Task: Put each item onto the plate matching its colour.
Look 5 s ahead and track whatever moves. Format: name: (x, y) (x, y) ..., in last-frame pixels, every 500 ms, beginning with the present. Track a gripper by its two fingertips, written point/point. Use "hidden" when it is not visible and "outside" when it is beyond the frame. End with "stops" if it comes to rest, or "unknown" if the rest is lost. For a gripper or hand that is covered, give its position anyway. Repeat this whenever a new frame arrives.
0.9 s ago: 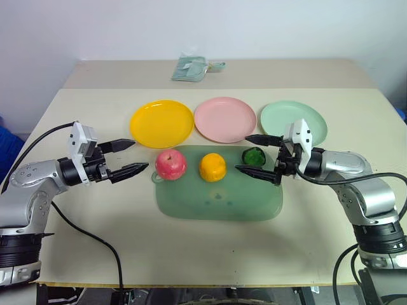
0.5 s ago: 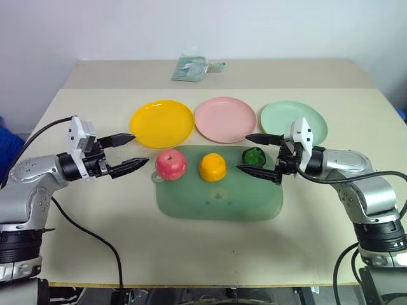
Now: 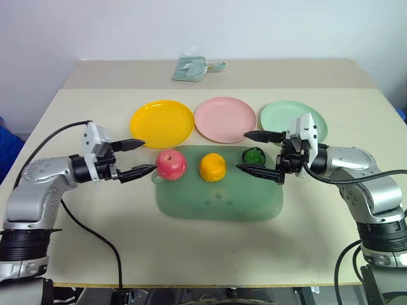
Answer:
pink-red apple: (170, 165) (171, 164) (171, 163) (169, 156) (183, 113) (206, 116) (206, 120) (208, 120) (211, 119) (210, 119) (213, 119)
yellow-orange fruit: (212, 167) (212, 167) (212, 167) (212, 167) (212, 167) (212, 167) (208, 167) (210, 167) (212, 168) (191, 131) (163, 109)
left gripper: (146, 142)/(158, 166) (157, 143)/(168, 167) (168, 145)/(178, 167) (170, 140)/(182, 161) (182, 100)/(198, 115) (207, 104)/(222, 113) (204, 91)/(220, 111) (210, 123)/(220, 149) (216, 149)/(222, 173) (186, 116)/(200, 134) (154, 97)/(176, 104)
right gripper: (243, 135)/(235, 165) (240, 135)/(232, 165) (238, 135)/(230, 166) (235, 132)/(227, 163) (249, 100)/(230, 125) (257, 95)/(235, 117) (258, 93)/(235, 116) (249, 114)/(234, 141) (246, 127)/(235, 154) (244, 121)/(231, 149) (231, 112)/(216, 139)

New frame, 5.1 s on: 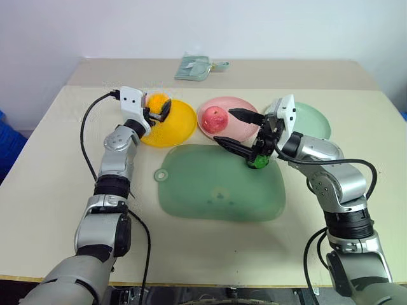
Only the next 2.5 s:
dark green toy vegetable: (257, 158) (252, 157) (250, 157) (252, 154) (286, 103) (312, 128)
left gripper: (148, 94)/(171, 98) (160, 95)/(179, 118) (172, 128)/(184, 154) (181, 137)/(191, 163) (184, 125)/(197, 149) (186, 130)/(198, 156)
right gripper: (228, 111)/(212, 137) (238, 125)/(225, 149) (250, 139)/(238, 162) (248, 144)/(242, 161) (292, 94)/(273, 106) (305, 61)/(275, 78)

